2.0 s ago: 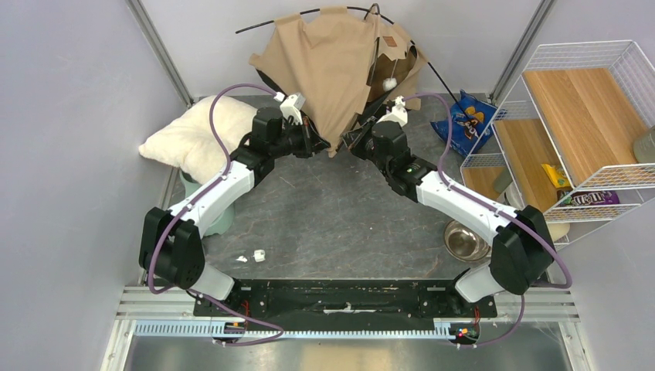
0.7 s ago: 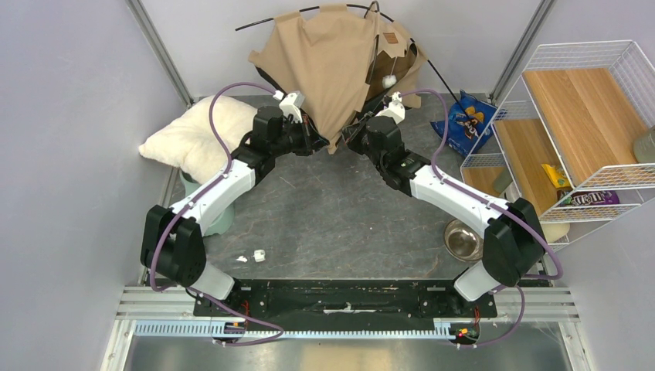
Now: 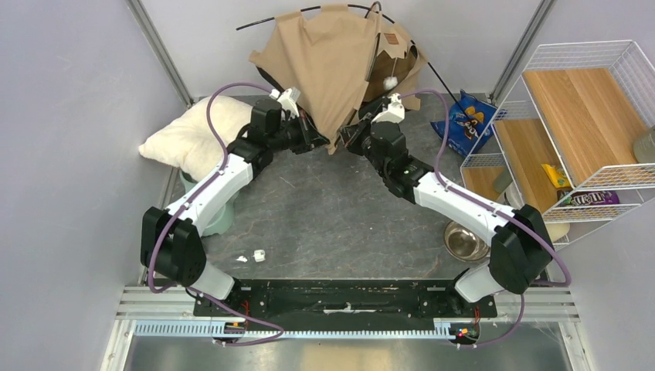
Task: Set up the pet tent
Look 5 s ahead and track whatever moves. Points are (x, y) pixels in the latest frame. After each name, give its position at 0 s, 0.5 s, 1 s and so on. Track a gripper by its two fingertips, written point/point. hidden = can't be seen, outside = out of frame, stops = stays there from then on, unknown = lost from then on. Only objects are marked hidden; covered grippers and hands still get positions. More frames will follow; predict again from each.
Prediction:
tan fabric pet tent: (336, 68) (336, 71) (336, 72) (336, 74) (336, 77) (336, 81) (336, 85) (330, 98) (324, 106) (322, 110) (328, 116)
robot's left gripper: (328, 143)/(328, 143) (328, 146)/(328, 146) (327, 147)/(327, 147) (328, 149)/(328, 149) (326, 148)/(326, 148) (326, 149)/(326, 149) (328, 158)/(328, 158) (322, 172)/(322, 172) (315, 180)/(315, 180) (310, 183)/(310, 183) (303, 185)/(307, 184)
robot's right gripper: (344, 127)/(344, 127) (339, 131)/(339, 131) (341, 132)/(341, 132) (333, 136)/(333, 136) (338, 139)/(338, 139) (334, 142)/(334, 142) (341, 144)/(357, 146) (351, 120)/(377, 124) (344, 91)/(368, 94) (340, 89)/(359, 91) (348, 88)/(348, 88)

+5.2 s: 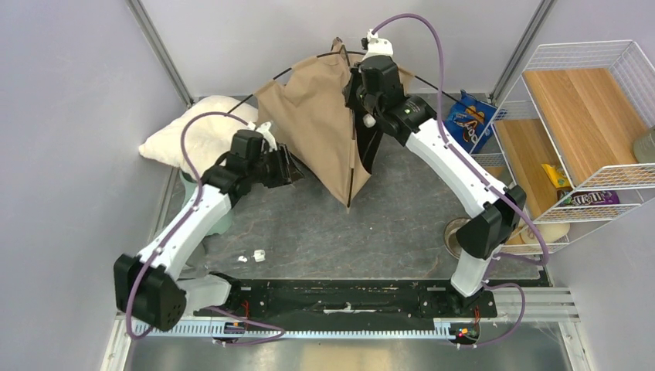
tan fabric pet tent: (330, 118) (319, 124) (299, 130) (304, 148) (312, 158) (314, 162) (314, 162) (314, 162) (323, 158) (341, 149) (357, 144)
robot's left gripper: (292, 177)/(302, 175) (253, 132)/(269, 133) (236, 123)/(254, 122) (238, 124)/(256, 123) (258, 136)/(277, 135) (242, 138)/(262, 135) (217, 140)/(238, 136) (214, 148)/(235, 143) (217, 150)/(237, 146) (233, 156)/(252, 153) (261, 171)/(278, 170)
robot's right gripper: (347, 89)/(347, 89) (335, 91)/(335, 91) (320, 102)/(320, 102) (339, 125)/(339, 125) (360, 150)/(376, 138) (354, 113)/(369, 111) (275, 154)/(284, 155) (276, 152)/(285, 155) (279, 152)/(279, 152) (322, 146)/(322, 146) (353, 161)/(353, 161)

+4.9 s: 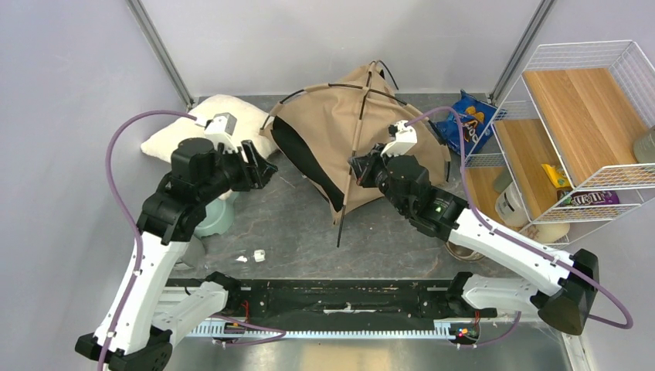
tan fabric pet tent: (356, 141) (361, 158) (366, 174) (368, 181) (368, 181) (367, 180) (370, 169) (380, 145) (390, 121) (393, 115) (396, 121)
robot's left gripper: (259, 168)/(276, 167) (270, 181)/(286, 180) (283, 193)/(297, 191) (286, 197)/(300, 194) (284, 197)/(297, 194) (283, 199)/(295, 196) (280, 197)/(293, 194) (272, 186)/(285, 186) (284, 196)/(295, 199) (295, 181)/(306, 186) (305, 172)/(315, 182)
robot's right gripper: (352, 158)/(352, 158) (346, 173)/(362, 172) (352, 200)/(370, 197) (350, 239)/(365, 234) (338, 271)/(348, 265) (343, 259)/(346, 258) (341, 242)/(341, 242) (343, 213)/(343, 213) (340, 175)/(340, 175) (337, 153)/(337, 153) (328, 149)/(328, 149)

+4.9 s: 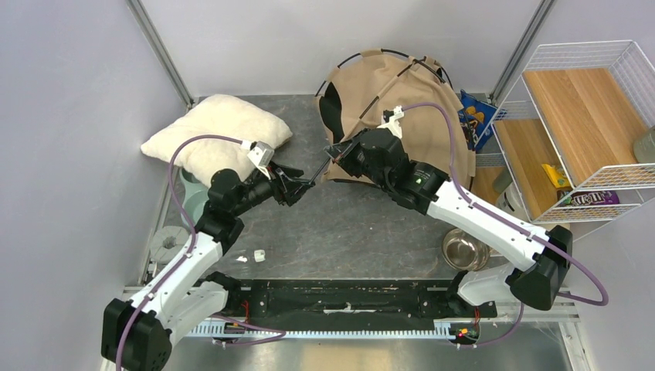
tan fabric pet tent: (396, 121) (394, 123) (394, 121) (395, 125) (391, 123) (393, 125) (394, 128) (393, 134) (387, 136) (379, 143) (374, 150)
robot's left gripper: (304, 172)/(314, 181) (315, 178)/(324, 189) (317, 172)/(327, 182) (324, 174)/(325, 174) (322, 177)/(322, 177) (318, 182)/(318, 182) (318, 184)/(318, 184) (318, 184)/(318, 184) (316, 187)/(316, 187) (312, 175)/(316, 178) (293, 161)/(306, 167)
robot's right gripper: (328, 149)/(328, 149) (325, 151)/(325, 151) (328, 145)/(328, 145) (328, 146)/(328, 146) (333, 142)/(333, 142) (333, 141)/(333, 141) (333, 143)/(333, 143) (331, 147)/(331, 147) (325, 152)/(325, 152) (319, 185)/(319, 185) (314, 197)/(331, 196)

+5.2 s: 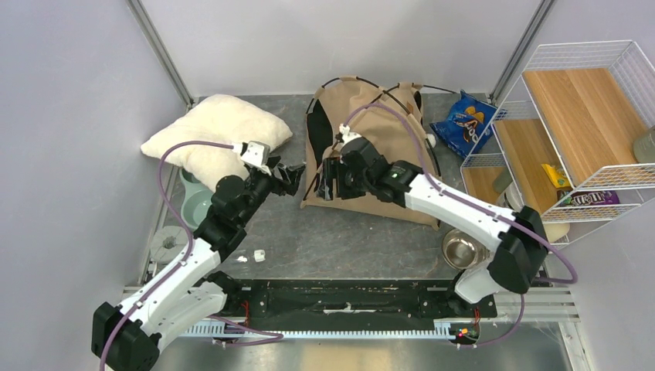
tan fabric pet tent: (372, 154) (372, 154) (372, 154) (372, 155) (367, 153) (355, 137) (337, 130) (313, 130) (279, 123) (280, 133) (285, 143)
robot's left gripper: (281, 156)/(303, 164) (274, 150)/(299, 157) (275, 151)/(300, 159) (275, 152)/(300, 160) (274, 151)/(299, 159) (264, 143)/(290, 152) (258, 137)/(285, 147) (256, 139)/(282, 149) (242, 139)/(269, 147) (252, 141)/(278, 147) (284, 143)/(305, 149)
robot's right gripper: (319, 193)/(338, 191) (345, 144)/(366, 140) (395, 102)/(412, 101) (393, 107)/(400, 105) (390, 105)/(390, 105) (388, 87)/(388, 87) (380, 65)/(380, 65) (331, 74)/(331, 74) (306, 71)/(306, 71) (294, 93)/(296, 94) (297, 100)/(300, 101)

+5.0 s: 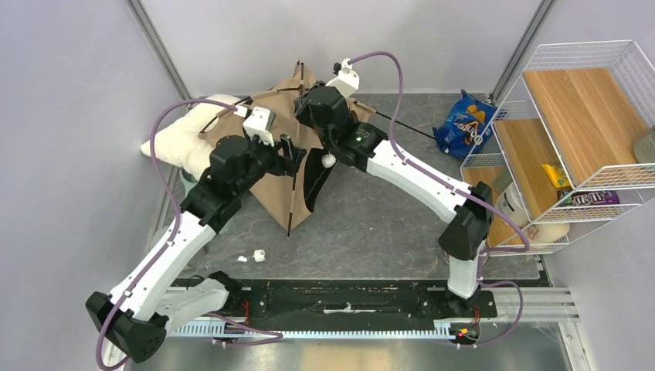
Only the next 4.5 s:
tan fabric pet tent: (285, 143) (286, 138) (289, 131) (295, 130) (301, 135) (299, 129) (304, 127) (315, 123) (331, 116) (347, 112)
stainless steel bowl: (465, 249) (465, 249) (465, 249) (465, 250) (469, 257) (472, 262) stops
robot's left gripper: (283, 144)/(305, 150) (299, 144)/(301, 145) (299, 143)/(299, 143) (293, 123)/(293, 123) (289, 117)/(289, 117) (288, 107)/(288, 107) (288, 106)/(288, 106) (295, 103)/(295, 103) (309, 88)/(309, 88) (324, 69)/(324, 70)
robot's right gripper: (297, 100)/(300, 101) (298, 102)/(302, 104) (310, 92)/(333, 99) (346, 89)/(374, 88) (360, 136)/(389, 127) (378, 161)/(405, 153) (376, 169)/(387, 164) (382, 170)/(382, 170) (396, 162)/(396, 162) (386, 157)/(386, 157)

